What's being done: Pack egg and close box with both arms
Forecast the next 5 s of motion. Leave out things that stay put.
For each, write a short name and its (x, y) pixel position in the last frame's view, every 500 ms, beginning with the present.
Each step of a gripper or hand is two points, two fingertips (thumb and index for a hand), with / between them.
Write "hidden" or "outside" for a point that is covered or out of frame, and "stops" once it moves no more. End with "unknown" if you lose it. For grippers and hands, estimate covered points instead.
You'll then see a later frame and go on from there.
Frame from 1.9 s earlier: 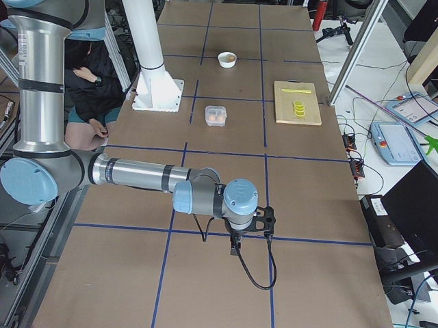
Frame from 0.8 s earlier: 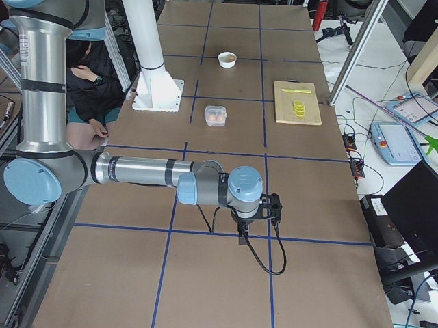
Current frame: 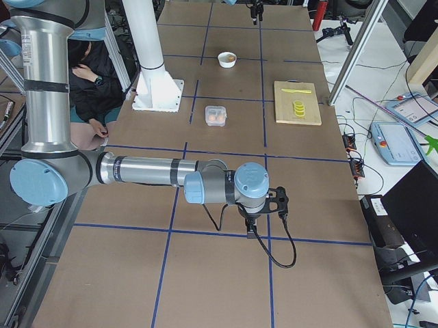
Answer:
hand on the left: (79, 65)/(72, 68) (79, 65)/(71, 69) (79, 65)/(71, 69) (78, 65)/(71, 69) (76, 68)/(70, 72) (74, 75)/(68, 79) (72, 80)/(67, 83) stops
robot's left gripper: (259, 21)/(254, 25) (241, 32)/(238, 36) (228, 43)/(228, 49) (227, 51)/(227, 58) (228, 52)/(228, 58) (228, 53)/(228, 59) (227, 54)/(228, 61) (227, 55)/(228, 61) stops

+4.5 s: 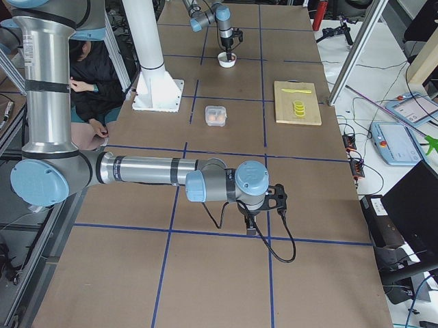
brown egg: (231, 59) (231, 59) (231, 59) (231, 58) (230, 56) (230, 53) (228, 61) (226, 78) (222, 91) (219, 102) (218, 108)
hand on the left: (71, 79)/(66, 83) (71, 81)/(66, 85) (71, 83)/(66, 87) (70, 85)/(66, 88) (70, 84)/(66, 88) (70, 84)/(66, 88) (73, 78)/(67, 82) (77, 67)/(70, 71) (79, 63)/(71, 67) stops
robot's left gripper: (229, 57)/(229, 64) (229, 58)/(229, 63) (229, 57)/(229, 63) (229, 56)/(229, 61) (226, 51)/(226, 57) (226, 48)/(226, 52) (229, 60)/(229, 62) (224, 79)/(224, 79) (219, 96)/(220, 96) (216, 105)/(217, 105) (216, 107)/(217, 107)

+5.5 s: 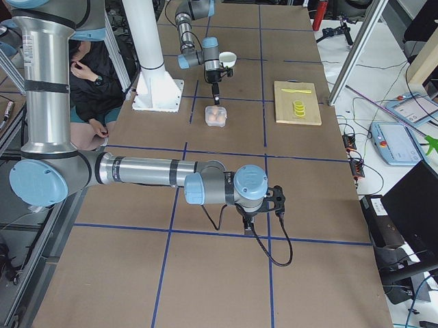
robot's left gripper: (216, 105)/(217, 105) (222, 99)/(223, 98) (231, 84)/(231, 84) (242, 64)/(242, 66) (255, 50)/(255, 54) (260, 46)/(258, 50) (261, 44)/(259, 48) (263, 40)/(261, 45) (262, 37)/(260, 42) (265, 23)/(261, 30) (267, 5)/(263, 12)
robot's right gripper: (246, 202)/(247, 227) (248, 199)/(249, 223) (255, 178)/(255, 200) (249, 149)/(247, 168) (229, 132)/(228, 137) (218, 129)/(218, 129) (215, 118)/(215, 118) (219, 93)/(219, 93) (224, 75)/(224, 78) (237, 74)/(236, 87) (251, 100)/(254, 114)

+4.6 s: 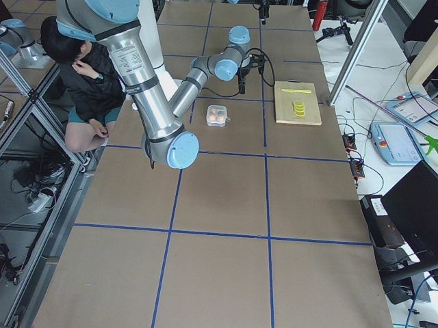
hand on the left: (79, 61)/(73, 64) (80, 60)/(73, 63) (80, 59)/(73, 62) (80, 58)/(74, 61) (79, 55)/(73, 57) (77, 71)/(71, 74) (74, 82)/(69, 87) (74, 74)/(68, 83) stops
hand on the right: (106, 132)/(105, 137) (106, 132)/(105, 137) (106, 132)/(105, 137) (106, 132)/(105, 137) (106, 132)/(105, 137) (106, 132)/(105, 137) (106, 127)/(105, 132) (106, 113)/(105, 118) outside outside outside
robot's left gripper: (266, 18)/(262, 24) (267, 1)/(263, 9) outside outside outside/(248, 0) outside/(249, 2) stops
robot's right gripper: (242, 79)/(242, 94) (252, 111)/(257, 125) (246, 157)/(254, 176) (241, 190)/(247, 212) (245, 200)/(250, 223) (240, 208)/(243, 232) (239, 213)/(241, 238) (238, 215)/(240, 240) (241, 216)/(241, 241) (242, 213)/(242, 238) (243, 210)/(243, 235)

